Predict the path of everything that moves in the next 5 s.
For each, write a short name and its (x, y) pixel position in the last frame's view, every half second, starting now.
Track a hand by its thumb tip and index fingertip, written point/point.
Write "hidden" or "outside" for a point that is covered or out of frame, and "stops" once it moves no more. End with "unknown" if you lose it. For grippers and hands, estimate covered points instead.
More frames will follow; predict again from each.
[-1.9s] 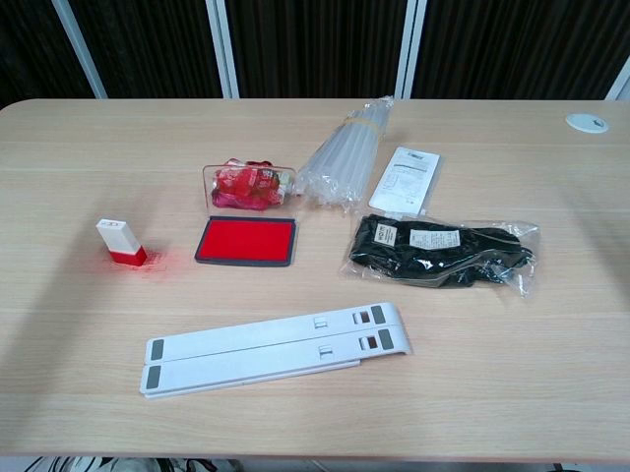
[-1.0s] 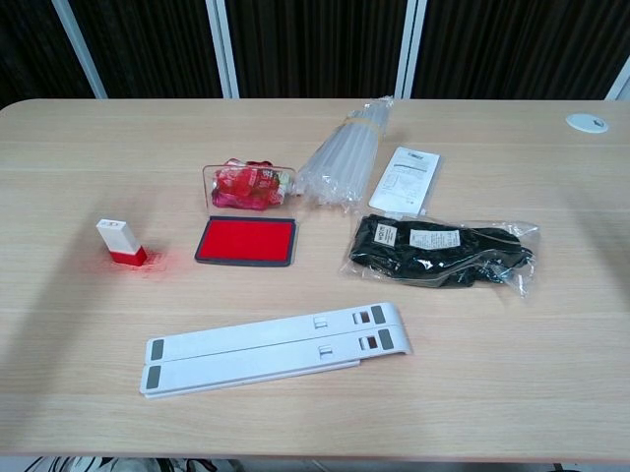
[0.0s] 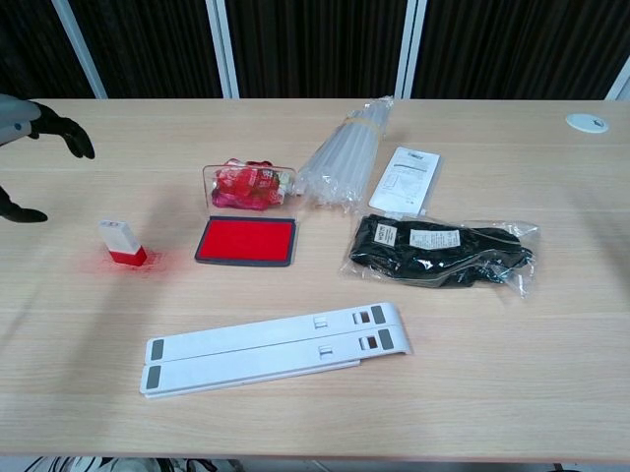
white and red stamp: (122, 242) (122, 242) (122, 242) (122, 242) (122, 244) (129, 237) (157, 220) (208, 214) (235, 222) stops
five-fingered robot hand: (45, 217)/(92, 156) (82, 237)/(117, 194) (105, 246)/(130, 219) (112, 247)/(130, 229) (114, 247)/(129, 233) (122, 239)/(135, 225) (151, 223)/(164, 209) (205, 218)/(218, 203) (234, 225)/(246, 210) stops

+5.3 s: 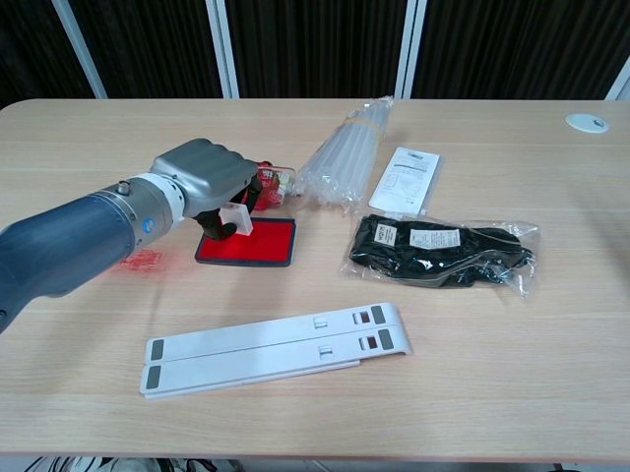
white and red stamp: (236, 224) (235, 223) (234, 224) (233, 225) (229, 205) (175, 200) (128, 218) (134, 233) (136, 238) stops
five-fingered robot hand: (234, 227)/(246, 212) (234, 225)/(246, 210) (233, 227)/(245, 212) (232, 228)/(245, 213) (227, 208)/(240, 194) (171, 203)/(184, 189) (123, 221)/(136, 207) (129, 235)/(141, 222) (131, 240)/(143, 227) stops

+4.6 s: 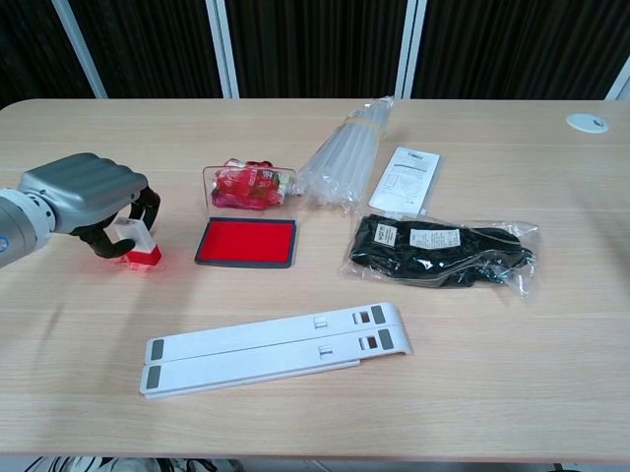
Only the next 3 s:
five-fingered robot hand: (133, 243)/(145, 229) (131, 244)/(143, 230) (129, 245)/(141, 230) (126, 251)/(145, 227) (114, 249)/(151, 193) (99, 235)/(148, 150) outside

